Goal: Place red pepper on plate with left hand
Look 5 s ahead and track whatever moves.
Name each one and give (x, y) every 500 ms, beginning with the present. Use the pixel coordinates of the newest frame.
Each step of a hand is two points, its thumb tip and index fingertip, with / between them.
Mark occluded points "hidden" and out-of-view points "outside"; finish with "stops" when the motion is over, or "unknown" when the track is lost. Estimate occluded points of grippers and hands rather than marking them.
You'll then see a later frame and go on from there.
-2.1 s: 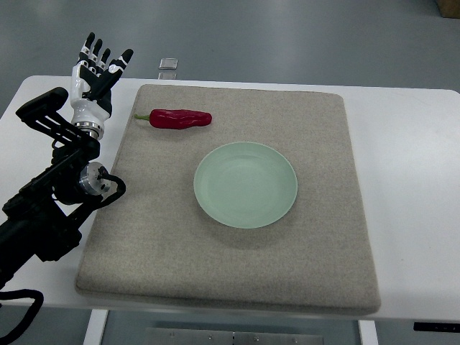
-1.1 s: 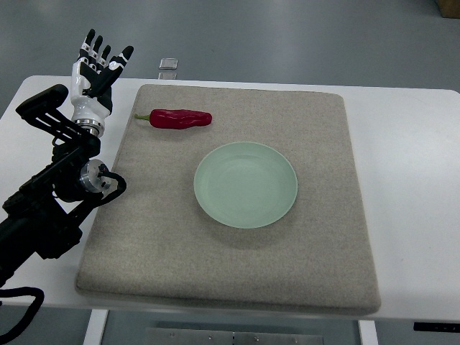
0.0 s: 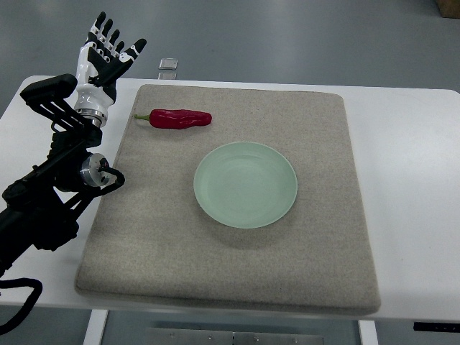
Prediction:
black and white robot hand: (144, 40)/(103, 13) (151, 40)/(110, 7) (175, 56)/(138, 2) (177, 88)/(159, 31) (179, 119)/(180, 61) (173, 126)/(179, 69) (168, 129)/(178, 78) (172, 128)/(182, 87) (176, 129)/(187, 94) (177, 130)/(188, 101) (177, 130)/(187, 106)

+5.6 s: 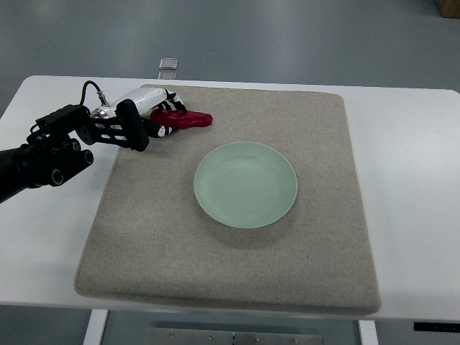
red pepper: (178, 119) (181, 116) (184, 112) (204, 115) (222, 123) (226, 117) (237, 128) (240, 154) (237, 181) stops
black and white robot hand: (177, 129)/(185, 111) (180, 125)/(188, 109) (183, 122)/(191, 106) (205, 123)/(212, 109) (227, 130)/(234, 120) (231, 124)/(237, 114) (243, 132)/(248, 124) (249, 140)/(254, 135) (251, 139)/(254, 137) (242, 111)/(242, 55) (201, 89)/(173, 38)

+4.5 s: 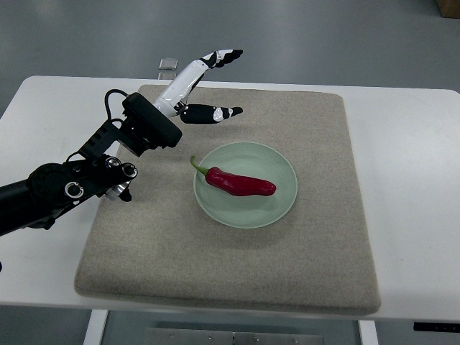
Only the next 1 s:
black and white robot hand: (241, 110)/(241, 52) (199, 88)/(170, 38) (172, 77)/(133, 41)

